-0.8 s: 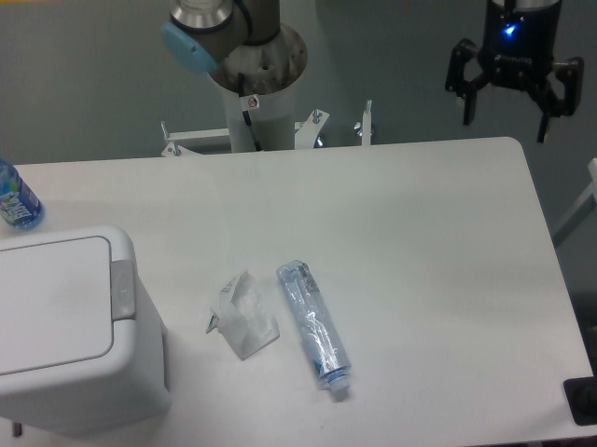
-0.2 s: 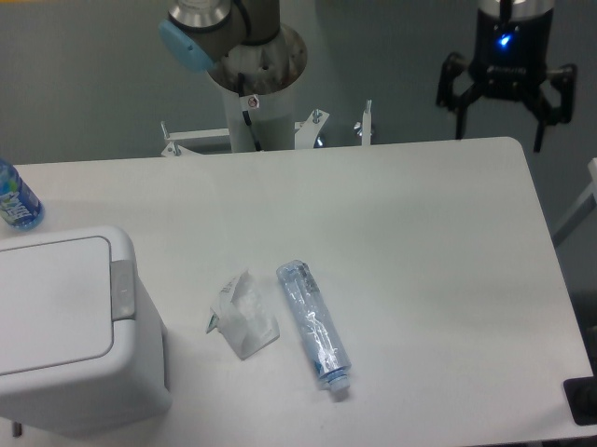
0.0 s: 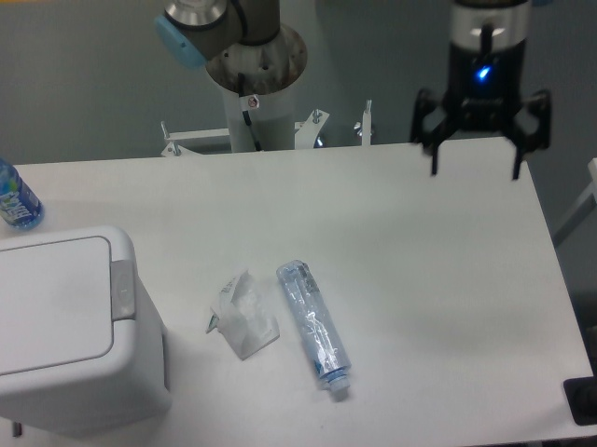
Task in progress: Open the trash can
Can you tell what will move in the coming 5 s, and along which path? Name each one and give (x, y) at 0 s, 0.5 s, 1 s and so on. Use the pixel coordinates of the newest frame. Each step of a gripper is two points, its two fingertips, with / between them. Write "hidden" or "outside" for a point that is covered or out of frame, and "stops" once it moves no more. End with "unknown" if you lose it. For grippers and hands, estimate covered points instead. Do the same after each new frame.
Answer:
gripper: (516, 177)/(440, 175) (419, 235)/(347, 239) (345, 249)/(270, 255) (255, 278)/(179, 285) (211, 283)/(135, 290) (206, 288)/(130, 295) (206, 290)/(130, 297) stops

